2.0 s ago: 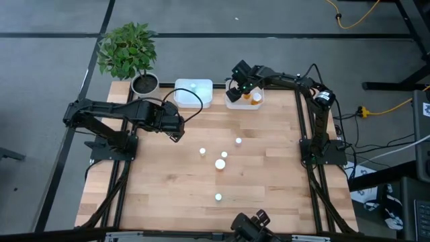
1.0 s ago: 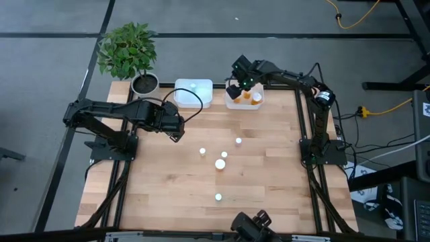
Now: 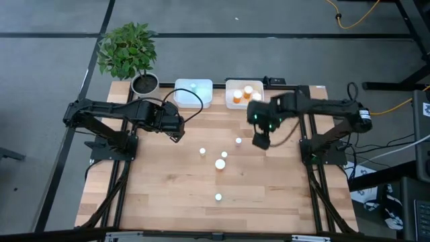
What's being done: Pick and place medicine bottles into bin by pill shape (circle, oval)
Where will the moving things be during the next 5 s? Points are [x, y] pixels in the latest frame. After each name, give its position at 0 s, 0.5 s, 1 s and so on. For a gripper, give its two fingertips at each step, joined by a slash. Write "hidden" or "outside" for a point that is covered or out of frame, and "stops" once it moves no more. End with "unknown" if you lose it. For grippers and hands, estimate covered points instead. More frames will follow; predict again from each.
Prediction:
robot's right gripper: [256, 139]/[260, 128] [254, 163]/[259, 154] [253, 160]/[265, 157] [212, 157]/[218, 152] [201, 168]/[212, 159] [204, 176]/[216, 168] [208, 173]/[219, 165] [214, 168]/[227, 161] [215, 168]/[227, 161] [214, 169]/[226, 162] [217, 169]/[225, 164]

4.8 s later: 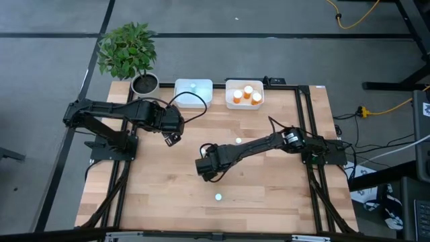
robot's right gripper: [215, 169]/[225, 163] [220, 165]/[229, 160] [224, 120]/[232, 115] [239, 84]/[247, 79] [245, 93]/[252, 88] [246, 99]/[253, 95] [245, 100]/[252, 96] [244, 99]/[251, 95] [244, 101]/[251, 97] [244, 100]/[252, 96] [240, 97]/[248, 92]

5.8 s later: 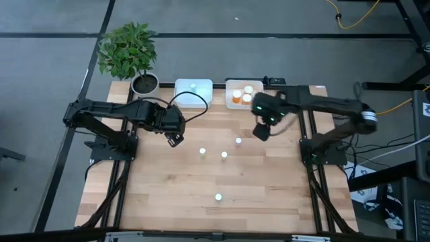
robot's left gripper: [170, 123]/[175, 128] [171, 124]/[175, 129] [184, 150]/[186, 156] [217, 187]/[219, 194] [220, 195]/[221, 202] [219, 188]/[221, 200] [219, 188]/[221, 200] [219, 191]/[220, 203] [219, 191]/[221, 203] [219, 192]/[221, 201] [220, 190]/[222, 195]
robot's right gripper: [258, 130]/[263, 122] [260, 143]/[264, 139] [262, 151]/[265, 146] [271, 158]/[272, 150] stops

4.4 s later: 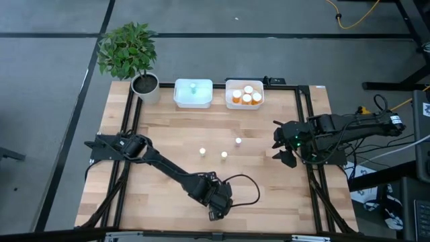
robot's left gripper: [219, 192]/[221, 202] [220, 192]/[221, 197] [214, 151]/[217, 155] [203, 92]/[206, 95] [201, 91]/[204, 93] [198, 92]/[201, 94] [199, 93]/[202, 95] stops
robot's right gripper: [273, 158]/[273, 148] [273, 158]/[273, 148] [272, 158]/[273, 148] [267, 157]/[267, 147] [264, 149]/[266, 141] stops

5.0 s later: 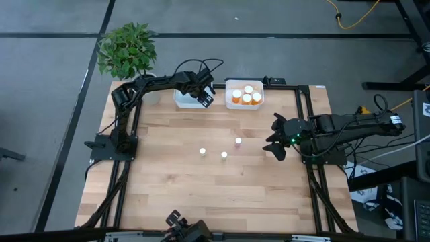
robot's left gripper: [198, 93]/[203, 97] [206, 87]/[210, 91] [203, 114]/[207, 119] [195, 151]/[198, 158] [197, 141]/[204, 150] [197, 146]/[203, 155] [199, 148]/[205, 156] [200, 149]/[205, 156] [201, 150]/[204, 154] [203, 121]/[207, 125] [187, 90]/[191, 93]

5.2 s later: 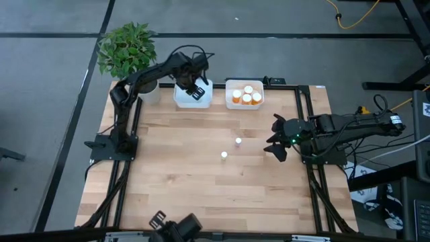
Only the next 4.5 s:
robot's left gripper: [186, 90]/[189, 92] [184, 91]/[187, 93] [183, 90]/[186, 93] [184, 90]/[187, 93] [185, 89]/[189, 93] [185, 89]/[189, 93] [189, 91]/[192, 95] [209, 119]/[210, 124] [222, 146]/[224, 155] [221, 149]/[226, 158]
robot's right gripper: [264, 150]/[267, 142] [264, 149]/[267, 143] [263, 149]/[267, 143] [263, 146]/[267, 140] [263, 146]/[267, 140] [263, 146]/[267, 140] [263, 146]/[267, 140] [263, 146]/[267, 140] [269, 152]/[273, 146] [273, 153]/[278, 147]

